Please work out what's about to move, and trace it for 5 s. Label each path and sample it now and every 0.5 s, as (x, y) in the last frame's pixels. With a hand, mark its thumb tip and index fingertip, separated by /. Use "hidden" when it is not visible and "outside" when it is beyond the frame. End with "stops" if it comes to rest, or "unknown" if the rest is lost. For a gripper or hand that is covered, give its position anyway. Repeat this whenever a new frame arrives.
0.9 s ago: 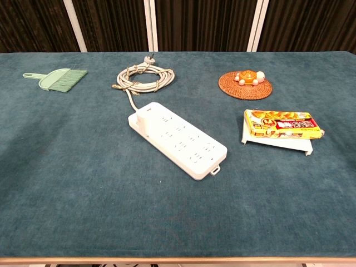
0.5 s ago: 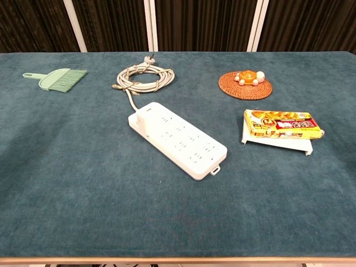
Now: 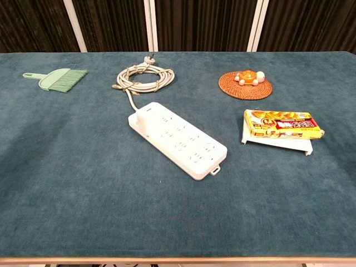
left robot hand: outside outside outside (39, 100)/(70, 24) (53, 105)/(84, 34) (68, 114)/(99, 48) (85, 118)/(114, 57) (111, 121)/(139, 75) (124, 129)/(152, 93) (130, 135)/(159, 104) (137, 137)/(164, 109)
right robot hand: outside outside (319, 122)/(268, 92) (259, 141)/(219, 122) (229, 154)/(197, 141) (221, 161)/(193, 151) (218, 164)/(191, 156) (221, 164)/(194, 156) (226, 163)/(198, 156) (229, 164)/(200, 156) (229, 164)/(200, 156)

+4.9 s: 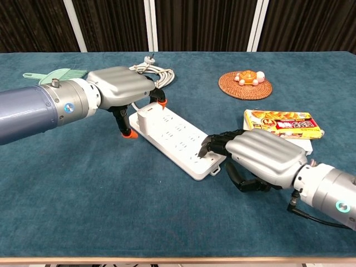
white USB charger: (150, 120) (150, 119) (150, 119) (150, 119) (151, 118) (153, 115) (155, 113) (160, 102) (155, 81) (126, 75) (94, 112)
left robot hand: (136, 136)/(164, 108) (140, 139)/(164, 113) (143, 137)/(164, 114) (145, 136)/(164, 115) (147, 134)/(165, 112) (148, 132)/(167, 109) (148, 129)/(169, 106) (154, 119)/(174, 94) (151, 100)/(169, 72) (121, 94)/(139, 64) (77, 127)/(98, 88)
right robot hand: (229, 164)/(200, 156) (230, 165)/(201, 156) (232, 164)/(204, 155) (234, 163)/(206, 154) (234, 164)/(206, 154) (233, 165)/(205, 154) (232, 166)/(205, 155) (230, 168)/(203, 156) (232, 161)/(203, 149) (245, 135)/(215, 118) (281, 102)/(254, 63)

